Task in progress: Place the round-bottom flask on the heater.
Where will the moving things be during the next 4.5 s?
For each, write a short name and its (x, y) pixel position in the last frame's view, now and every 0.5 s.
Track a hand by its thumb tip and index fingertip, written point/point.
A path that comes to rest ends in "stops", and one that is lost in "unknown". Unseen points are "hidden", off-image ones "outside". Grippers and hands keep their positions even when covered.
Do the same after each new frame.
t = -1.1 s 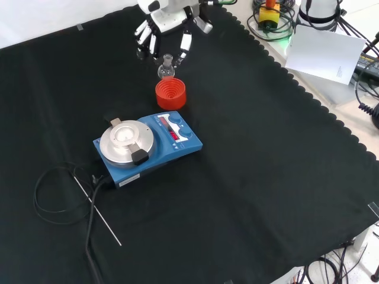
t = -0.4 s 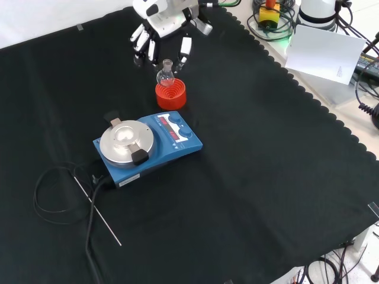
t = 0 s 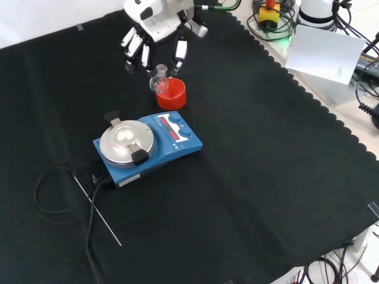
glass round-bottom flask: (159, 81) (130, 74) (129, 94) (129, 103) (128, 111) (126, 119) (125, 123) (124, 126) stops
white five-fingered robot hand: (171, 76)/(152, 74) (142, 71)/(121, 67) (140, 90)/(120, 88) (141, 98)/(120, 97) (139, 106)/(119, 106) (137, 114)/(117, 114) (136, 117)/(115, 118) (134, 119)/(113, 121) (133, 120)/(111, 123) (131, 120)/(108, 124)

